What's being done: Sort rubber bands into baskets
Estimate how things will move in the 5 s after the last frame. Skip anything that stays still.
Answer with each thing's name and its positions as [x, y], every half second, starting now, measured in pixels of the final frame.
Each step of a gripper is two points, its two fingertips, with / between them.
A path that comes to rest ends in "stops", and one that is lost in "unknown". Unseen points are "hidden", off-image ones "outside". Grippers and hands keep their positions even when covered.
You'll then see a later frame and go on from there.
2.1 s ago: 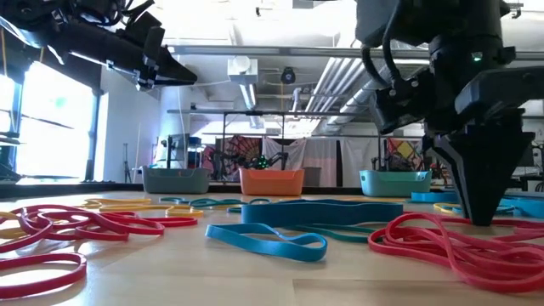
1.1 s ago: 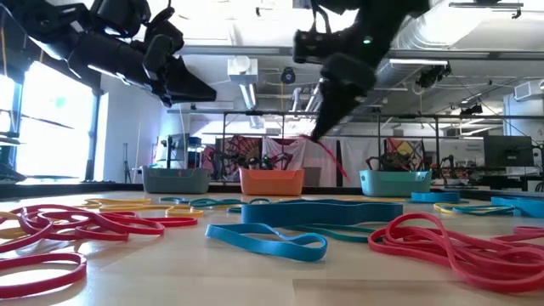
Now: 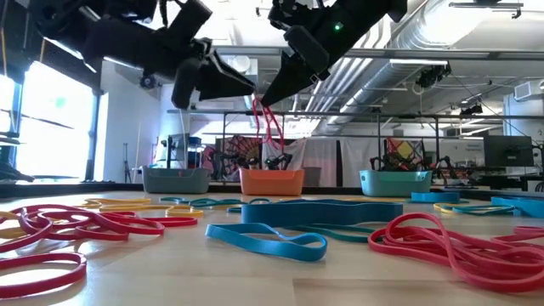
red rubber band: [268, 124] [269, 127] [269, 127] [246, 124] [214, 150] [192, 161] [176, 167] hidden hidden hidden hidden
robot's left gripper: [255, 86]/[255, 91] [261, 97]/[260, 105] [262, 94]/[260, 101] [254, 104]/[254, 104] [221, 137]/[221, 137] [188, 149]/[188, 149] [178, 159]/[180, 159] [174, 164]/[181, 164] [193, 156]/[197, 155] [205, 131]/[207, 129] [172, 118]/[166, 112]
robot's right gripper: [264, 105]/[264, 105] [263, 104]/[263, 104] [259, 101]/[259, 101] [264, 106]/[265, 107] [271, 114]/[276, 114] [271, 114]/[276, 114] [271, 114]/[276, 114] [271, 114]/[276, 115] [276, 120]/[279, 121] [271, 115]/[275, 117] [260, 94]/[264, 100]

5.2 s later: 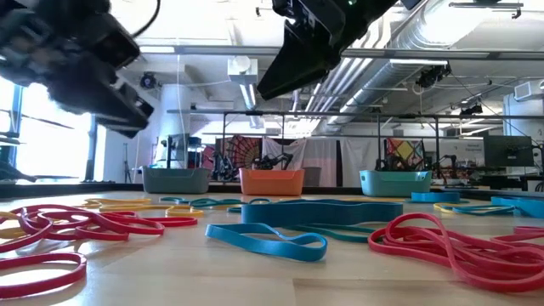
red rubber band: [109, 224] [109, 224] [109, 224] [113, 217] [129, 184] [136, 114] [29, 162] [4, 187] [6, 200] [8, 213] [8, 215]
red rubber band: [144, 221] [144, 221] [144, 221] [146, 214] [154, 178] [155, 94] [32, 155] [2, 185] [3, 199] [4, 212] [4, 215]
red rubber band: [72, 224] [72, 224] [72, 224] [74, 220] [90, 205] [107, 213] stops
robot's left gripper: [144, 124]/[134, 118] [142, 154]/[126, 148] [134, 206]/[118, 207] [131, 215]/[128, 216] [143, 152]/[143, 152] [154, 53]/[154, 53] [31, 86]/[30, 86] [3, 110]/outside [19, 173]/outside [26, 202]/[8, 205] [34, 203]/[20, 204]
robot's right gripper: [260, 92]/[264, 98] [261, 92]/[265, 97] [267, 93]/[270, 98] [268, 94]/[271, 98] stops

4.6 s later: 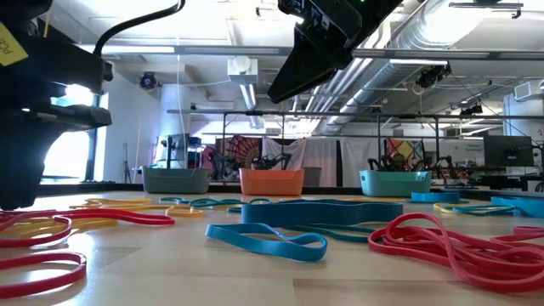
red rubber band: [8, 215] [8, 215] [12, 214] [13, 214] [12, 214] [12, 214] [31, 189] [111, 152] [153, 141] [162, 148] [172, 158]
red rubber band: [4, 215] [4, 215] [4, 215] [4, 215] [4, 215] [4, 215] [12, 204] [42, 208] [53, 213] stops
robot's left gripper: [16, 204]/[6, 206] [38, 204]/[21, 206] [26, 217]/[10, 219] [30, 196]/[29, 196] [30, 208]/[15, 210] [24, 212]/[23, 212] [50, 162]/[50, 161] [138, 106]/[138, 106] [168, 98]/[168, 98] [174, 115]/[174, 115] [179, 149]/[179, 149]

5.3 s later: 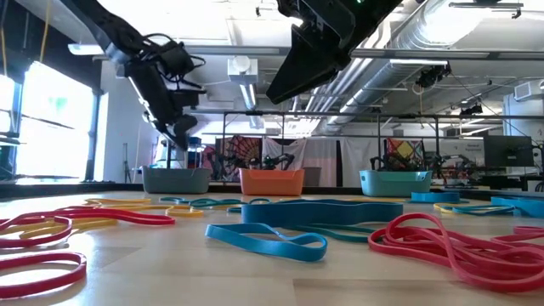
red rubber band: [53, 213] [53, 213] [53, 213] [53, 213] [53, 213] [48, 201] [63, 176] [118, 157] [173, 138] [175, 151] [178, 162]
robot's left gripper: [184, 147]/[186, 149] [194, 127]/[196, 126] [120, 112]/[101, 103] [62, 163]/[25, 160] [65, 209]/[31, 211] [48, 218]/[46, 218] [117, 109]/[117, 109] [169, 85]/[169, 85] [180, 104]/[180, 104] [181, 130]/[181, 130] [190, 145]/[190, 145]
robot's right gripper: [270, 97]/[274, 101] [267, 112]/[269, 114] [261, 144]/[264, 144] stops

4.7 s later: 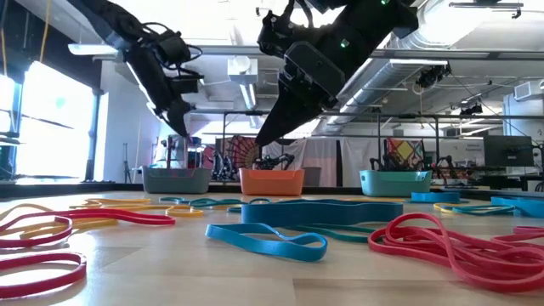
red rubber band: [531, 235] [531, 235] [531, 235] [531, 235] [531, 235] [531, 235] [516, 228] [441, 191] [375, 160] [321, 140] [268, 120]
robot's left gripper: [185, 136]/[185, 136] [185, 153]/[185, 153] [196, 137]/[199, 137] [197, 108]/[194, 104] [204, 79]/[199, 72] [204, 79]/[199, 72] [205, 77]/[200, 70] [201, 73]/[194, 63] [217, 76]/[213, 72] [245, 68]/[242, 62] [249, 57]/[240, 50]
robot's right gripper: [259, 144]/[262, 143] [259, 144]/[262, 143] [259, 144]/[262, 143] [261, 137]/[261, 142] [511, 207]/[487, 209] outside/[535, 223] outside [419, 145]/[419, 145] [313, 92]/[313, 92] [267, 67]/[267, 67] [259, 57]/[259, 57]

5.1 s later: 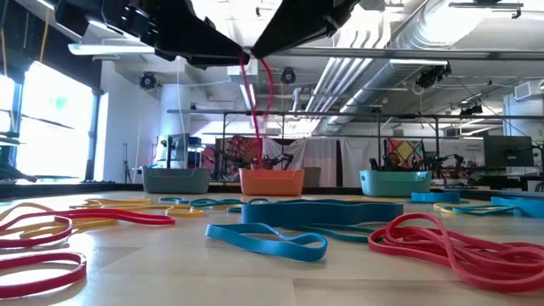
red rubber band: [258, 116] [248, 123] [228, 130] [202, 143] [184, 151] [178, 151] [173, 160] [169, 167] [165, 171] [163, 175] [162, 178]
robot's left gripper: [250, 58]/[242, 51] [249, 57]/[242, 52] [246, 59]/[246, 59] [204, 116]/[204, 116] [181, 120]/[181, 120] [184, 121]/[184, 121] [185, 146]/[185, 146] [178, 151]/[181, 153] [172, 157]/[177, 158] [173, 144]/[179, 143] [190, 138]/[190, 137]
robot's right gripper: [256, 55]/[256, 55] [252, 49]/[252, 49] [257, 57]/[262, 60] [260, 62]/[270, 64] [259, 70]/[269, 71] [258, 74]/[268, 75] [258, 74]/[267, 75] [257, 76]/[267, 76] [254, 81]/[264, 85] [253, 81]/[263, 85] [273, 104]/[282, 106]

